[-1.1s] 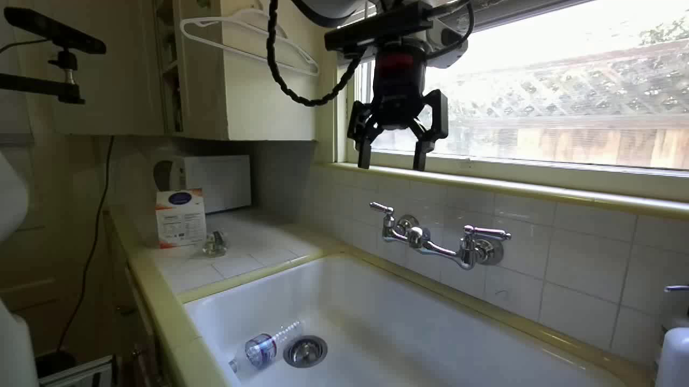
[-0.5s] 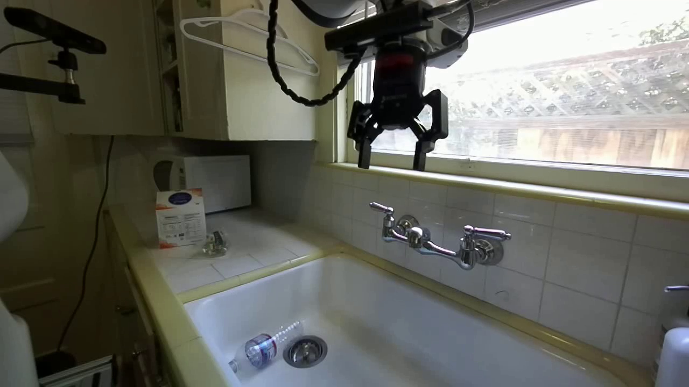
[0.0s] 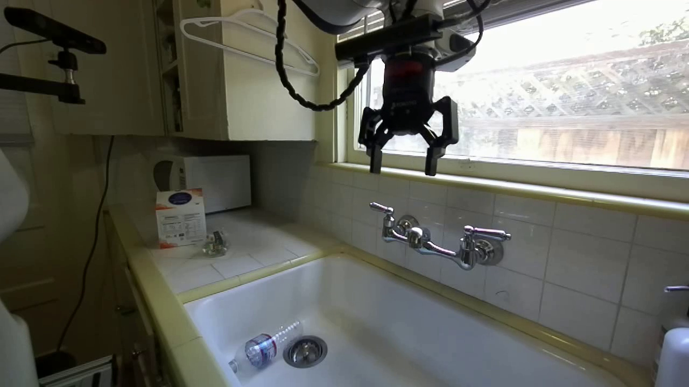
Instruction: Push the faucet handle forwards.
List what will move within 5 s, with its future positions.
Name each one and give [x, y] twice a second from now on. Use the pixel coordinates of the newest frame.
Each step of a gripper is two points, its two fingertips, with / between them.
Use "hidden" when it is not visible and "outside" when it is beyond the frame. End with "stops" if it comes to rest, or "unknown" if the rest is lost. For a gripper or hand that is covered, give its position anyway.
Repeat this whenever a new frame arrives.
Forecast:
gripper: [429, 176]/[377, 174] [457, 203]/[414, 198] [479, 212]/[464, 211] [496, 224]/[496, 224] [500, 228]/[499, 228] [500, 231]/[500, 231] [493, 234]/[493, 234] [480, 238]/[480, 238] [464, 218]/[456, 216] [450, 177]/[420, 171] [436, 147]/[399, 141]

